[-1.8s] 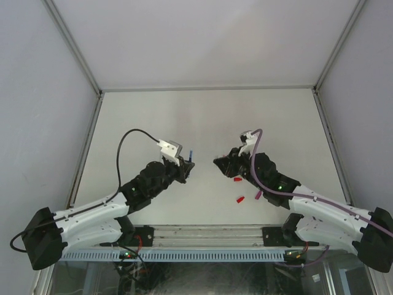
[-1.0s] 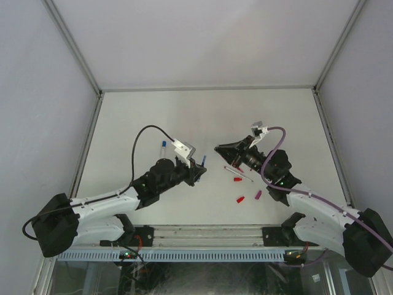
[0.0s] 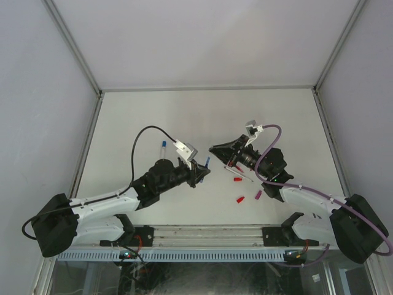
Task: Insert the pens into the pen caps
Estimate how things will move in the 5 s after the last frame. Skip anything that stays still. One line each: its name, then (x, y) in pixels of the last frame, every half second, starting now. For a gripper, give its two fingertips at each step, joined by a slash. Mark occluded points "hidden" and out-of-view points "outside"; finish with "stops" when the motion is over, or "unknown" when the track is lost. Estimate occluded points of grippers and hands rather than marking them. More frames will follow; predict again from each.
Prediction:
slim blue pen: (205, 170) (205, 169) (205, 170) (203, 171) (202, 171) (203, 167) (203, 167) (203, 168) (202, 169) (199, 174) (196, 177)
clear pen cap: (211, 146) (210, 148) (208, 150) (206, 154) (206, 155) (206, 152) (206, 152) (206, 153) (205, 153) hidden hidden
robot's left gripper: (209, 169)/(210, 170) (209, 169)/(210, 170) (207, 169)/(208, 170) (206, 171)/(207, 171) (206, 170)/(207, 171) (206, 166)/(208, 167) (206, 167)/(208, 167) (207, 167)/(208, 168) (206, 168)/(207, 169) (202, 173)/(203, 173) (199, 177)/(200, 178)
robot's right gripper: (211, 148)/(212, 147) (210, 150)/(211, 149) (206, 154)/(207, 153) (205, 156)/(206, 156) (204, 160)/(206, 159) (211, 160)/(218, 156) (206, 143)/(214, 139) (202, 147)/(207, 144) (202, 149)/(203, 149) (198, 154)/(199, 154) (194, 161)/(195, 161)

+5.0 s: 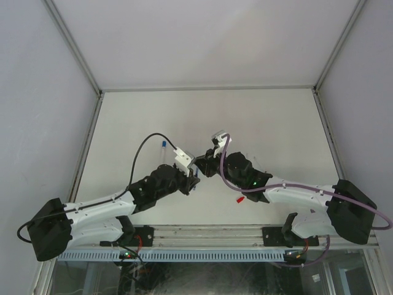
slim blue pen: (196, 178) (195, 180) (196, 184) (197, 185) (198, 185) (198, 183) (199, 185) (199, 181) (197, 177) (185, 171) (171, 166)
clear pen cap: hidden hidden hidden hidden hidden hidden hidden hidden (199, 163) (185, 158) (171, 154)
robot's left gripper: (198, 177)/(199, 178) (199, 180)/(200, 181) (199, 184)/(200, 185) (200, 186)/(201, 187) (201, 186)/(202, 187) (201, 183)/(202, 184) (202, 184)/(202, 185) (202, 188)/(203, 189) (202, 176)/(203, 177) (188, 173)/(189, 173) (171, 168)/(173, 168)
robot's right gripper: (194, 161)/(195, 161) (190, 164)/(191, 163) (193, 167)/(194, 166) (196, 169)/(197, 169) (195, 170)/(196, 169) (198, 165)/(199, 165) (196, 168)/(197, 167) (196, 171)/(196, 170) (201, 184)/(207, 175) (215, 174)/(229, 165) (227, 175)/(245, 169)

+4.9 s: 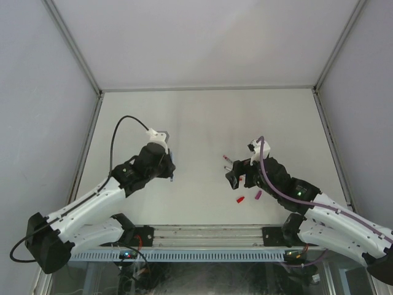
slim blue pen: (171, 167) (168, 160) (172, 155) stops
clear pen cap: (171, 154) hidden hidden hidden hidden hidden hidden (173, 143) stops
robot's left gripper: (173, 167)/(174, 167) (169, 159)/(171, 159) (174, 154)/(176, 154) (172, 156)/(173, 156) (173, 157)/(175, 157) (173, 156)/(175, 156) (172, 158)/(174, 158) (168, 152)/(174, 152) (157, 134)/(166, 133) (150, 137)/(162, 138) (142, 137)/(163, 137)
robot's right gripper: (226, 175)/(245, 169) (228, 179)/(247, 173) (229, 181)/(247, 175) (228, 183)/(246, 177) (228, 183)/(246, 177) (229, 183)/(247, 178) (229, 183)/(247, 178) (229, 181)/(247, 176) (230, 172)/(249, 170) (236, 164)/(255, 165) (241, 157)/(262, 159)

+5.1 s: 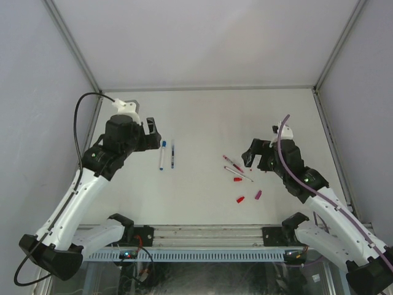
robot's left gripper: (138, 138)/(160, 137) (132, 141)/(155, 139) (132, 143)/(155, 142) stops
robot's right gripper: (244, 155)/(264, 157) (244, 158)/(265, 159) (244, 163)/(258, 163) (237, 159)/(244, 158) (229, 167)/(235, 165) (234, 159)/(238, 158) (227, 155)/(230, 154) (223, 155)/(226, 154) (225, 157)/(227, 156) (226, 157)/(226, 157) (224, 150)/(224, 150)

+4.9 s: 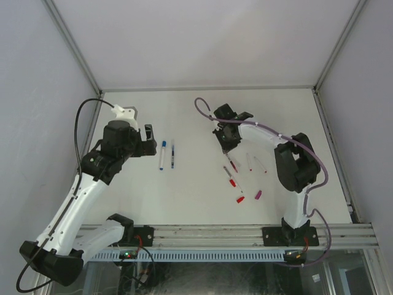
red pen with clear barrel: (231, 162) (223, 163) (202, 168) (195, 164) (195, 162) (193, 162) (192, 162) (191, 160) (186, 155) (181, 152) hidden
robot's left gripper: (132, 144)/(155, 143) (153, 150)/(172, 150) (179, 153)/(195, 158) (184, 154)/(199, 160) (194, 161)/(203, 167) (198, 164)/(199, 164) (195, 161)/(201, 165) (199, 164)/(199, 164) (193, 161)/(194, 161) (180, 156)/(181, 157) (176, 162)/(177, 163)
robot's right gripper: (225, 152)/(225, 152) (218, 150)/(218, 150) (196, 151)/(197, 151) (195, 149)/(195, 149) (196, 147)/(196, 147) (195, 148)/(195, 148) (194, 150)/(194, 149) (194, 150)/(194, 149) (200, 150)/(206, 146) (221, 147)/(232, 142) (215, 157)/(224, 151)

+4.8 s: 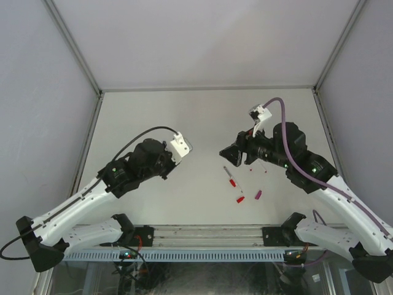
red pen with clear barrel: hidden hidden (179, 173) hidden (184, 172) (190, 164) (207, 150) (213, 143) (210, 143) (205, 141) (199, 141)
robot's left gripper: (176, 161)/(176, 162) (175, 168)/(176, 169) (175, 171)/(175, 172) (176, 173)/(176, 174) (175, 171)/(175, 176) (171, 158)/(176, 173) (163, 151)/(176, 167) (139, 134)/(157, 139) (147, 136)/(165, 138) (159, 140)/(172, 141) (180, 139)/(188, 140)
robot's right gripper: (220, 152)/(230, 146) (203, 171)/(211, 164) (190, 182)/(196, 176) (183, 184)/(188, 180) (180, 184)/(180, 184) (192, 174)/(192, 174) (214, 158)/(214, 158) (214, 154)/(214, 154) (211, 155)/(211, 155) (205, 152)/(205, 152) (197, 154)/(197, 154)

